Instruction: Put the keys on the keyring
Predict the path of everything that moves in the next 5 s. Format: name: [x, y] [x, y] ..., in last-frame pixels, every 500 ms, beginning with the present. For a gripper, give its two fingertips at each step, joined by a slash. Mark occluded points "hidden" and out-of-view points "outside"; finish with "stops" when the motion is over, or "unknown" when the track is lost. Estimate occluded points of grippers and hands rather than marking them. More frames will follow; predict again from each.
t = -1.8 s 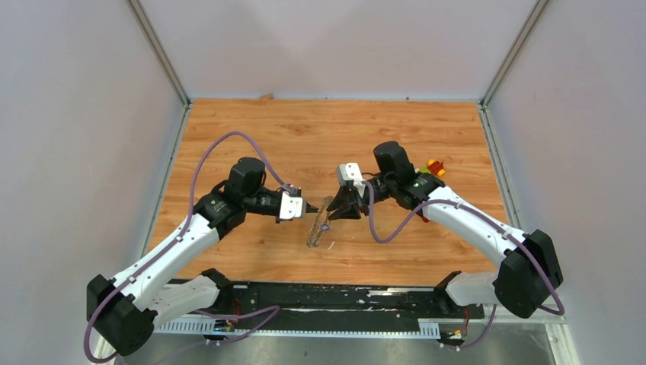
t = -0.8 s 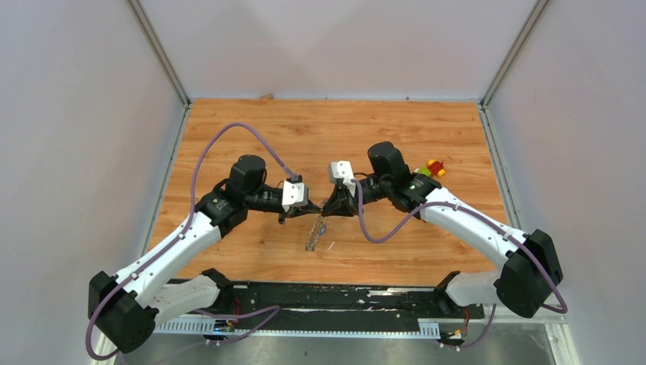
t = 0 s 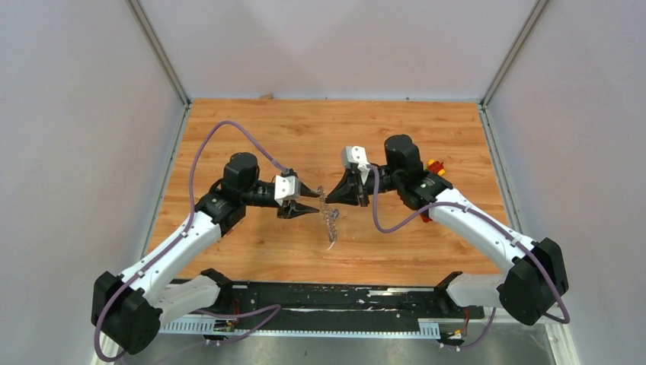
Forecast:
large metal keyring with clips: [328, 216] [326, 215] [325, 214] [324, 213] [324, 212] [322, 219] stops

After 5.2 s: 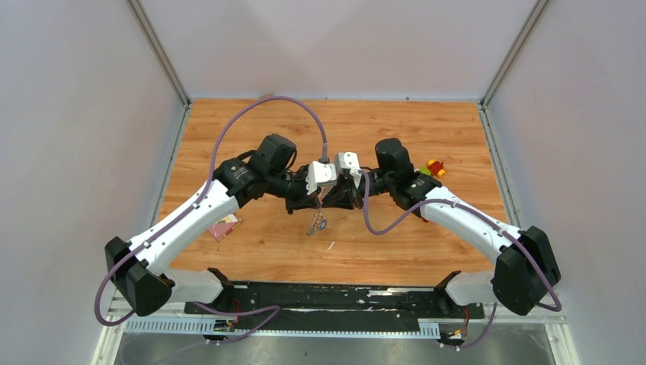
large metal keyring with clips: [318, 219] [323, 227] [324, 226] [325, 227] [322, 224] [323, 221] [324, 222] [327, 219] [332, 214] [340, 218] [344, 215]
robot's left gripper: [320, 207]/[320, 207] [320, 208]/[320, 208] [320, 209]/[320, 209] [320, 208]/[320, 208] [320, 209]/[320, 209] [319, 209]/[319, 209] [320, 209]/[320, 209] [320, 210]/[320, 210] [315, 195]/[316, 214] [308, 197]/[309, 216] [309, 192]/[310, 211]
robot's right gripper: [321, 206]/[321, 203] [321, 206]/[320, 206] [320, 207]/[320, 206] [320, 208]/[320, 206] [320, 207]/[320, 206] [321, 209]/[321, 207] [321, 209]/[321, 208] [321, 209]/[321, 209] [333, 206]/[333, 206] [339, 214]/[339, 214] [346, 208]/[346, 207]

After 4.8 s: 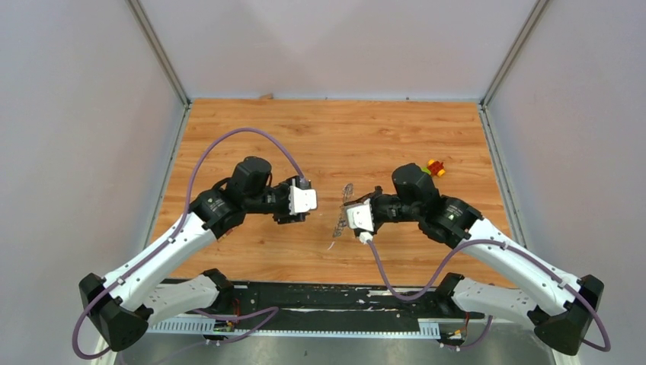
large metal keyring with clips: [343, 211] [345, 225] [341, 219] [338, 218] [338, 218] [337, 216] [336, 217] [336, 215] [336, 214] [336, 214] [357, 202]
key with green tag: hidden hidden hidden hidden [248, 169] [248, 169] [248, 169] [248, 169] [249, 171] [259, 189] [291, 208]
robot's left gripper: [308, 194]/[309, 213] [307, 191]/[309, 209] [298, 179]/[305, 206] [246, 163]/[265, 181] [231, 161]/[244, 168] [235, 167]/[244, 171] [238, 169]/[245, 172] [240, 170]/[242, 171] [243, 173]/[243, 173] [256, 184]/[256, 184] [295, 209]/[295, 209]
robot's right gripper: [343, 208]/[343, 207] [348, 212]/[348, 212] [347, 212]/[346, 211] [340, 200]/[340, 200] [339, 203]/[339, 202] [338, 204]/[338, 203] [338, 204]/[338, 204] [337, 205]/[337, 204] [337, 205]/[337, 204] [337, 204]/[337, 204] [360, 186]/[360, 186]

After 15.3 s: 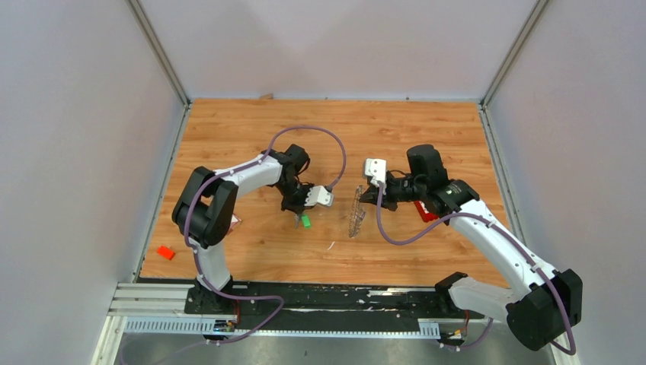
large metal keyring with clips: [356, 212] [347, 215] [339, 217] [337, 219] [334, 224] [334, 222] stops
key with green tag: [305, 220] [320, 208] [326, 204] [328, 203] hidden hidden hidden hidden hidden hidden hidden
robot's left gripper: [301, 215]/[301, 215] [314, 204]/[314, 204] [328, 200]/[328, 200] [332, 205]/[332, 205] [325, 202]/[325, 202] [325, 202]/[325, 202] [324, 202]/[324, 202] [321, 203]/[321, 203] [322, 202]/[322, 202] stops
robot's right gripper: [360, 200]/[360, 199] [353, 201]/[353, 201] [339, 204]/[339, 204] [335, 209]/[335, 209] [333, 210]/[333, 209] [331, 207]/[331, 207] stops

